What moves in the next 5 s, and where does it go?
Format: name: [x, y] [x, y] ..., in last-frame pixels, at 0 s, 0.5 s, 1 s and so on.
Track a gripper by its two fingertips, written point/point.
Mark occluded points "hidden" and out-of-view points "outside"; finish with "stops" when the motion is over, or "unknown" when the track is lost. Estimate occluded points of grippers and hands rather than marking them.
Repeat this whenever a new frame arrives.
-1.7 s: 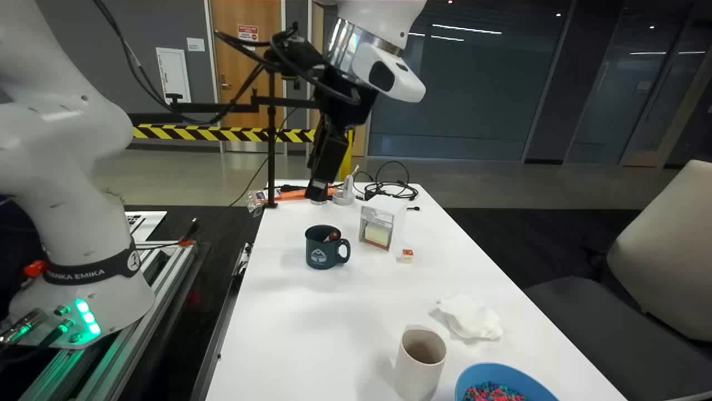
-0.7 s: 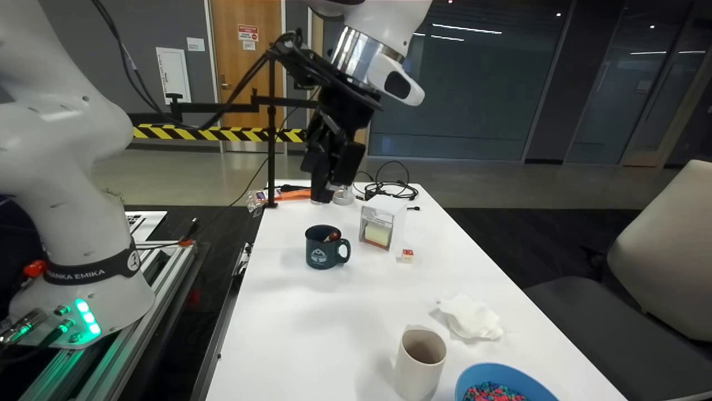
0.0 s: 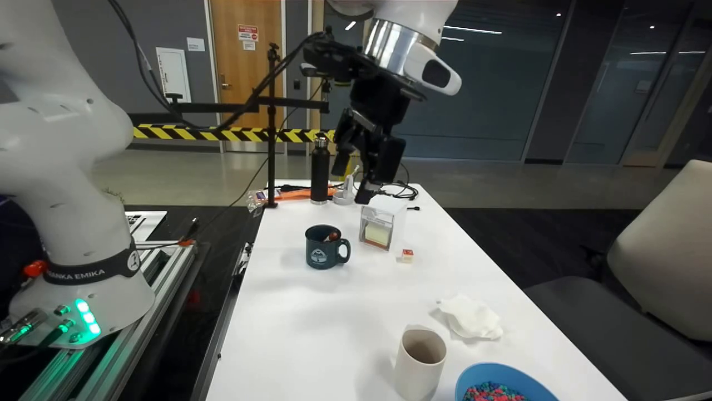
gripper: [362, 203]/[340, 178] [402, 202]/[373, 180] [410, 206]/[380, 185] [411, 206]/[382, 186] [403, 211]/[376, 191] [400, 213]/[372, 193] [397, 212]/[370, 192] [404, 217]/[384, 198] [416, 218]/[404, 202] [408, 213]/[400, 198] [405, 215]/[397, 200]

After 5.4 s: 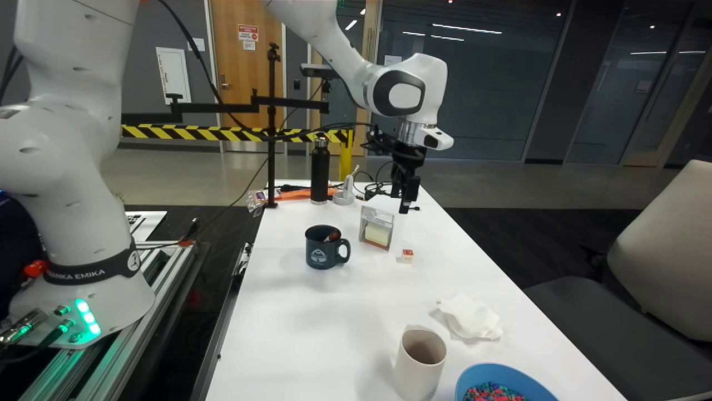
gripper: [404, 213]/[396, 199] [400, 214]/[393, 200] [395, 216]/[390, 202] [390, 216]/[387, 203] [385, 217]/[383, 204] [381, 218]/[382, 205] [380, 218]/[382, 206] stops

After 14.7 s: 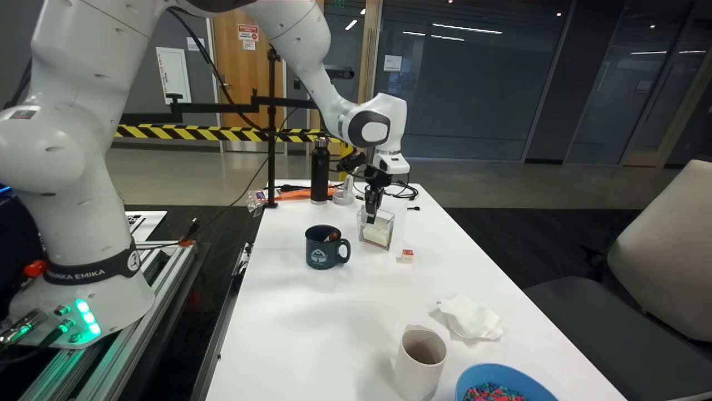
gripper: [372, 223]/[372, 222] [371, 223]/[372, 223] [372, 225]/[372, 224] [373, 230]/[374, 230] [376, 230]/[377, 230] [378, 228]/[380, 225] [378, 225]/[385, 216] [378, 222]/[387, 210] [381, 215]/[390, 202] [381, 209]/[388, 197] [382, 204]/[385, 192]

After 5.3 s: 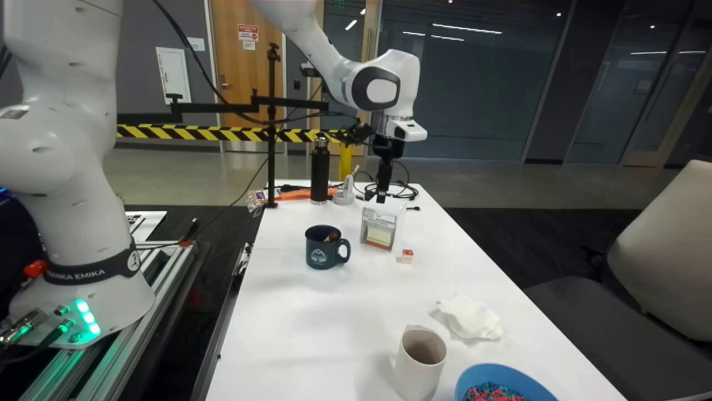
gripper: [381, 202]/[383, 190] [379, 201]/[378, 189] [377, 198]/[374, 187] [377, 200]/[373, 188] [376, 201]/[372, 189] [376, 201]/[371, 189] [376, 205]/[372, 192] [376, 215]/[375, 203] [382, 218]/[383, 207] stops

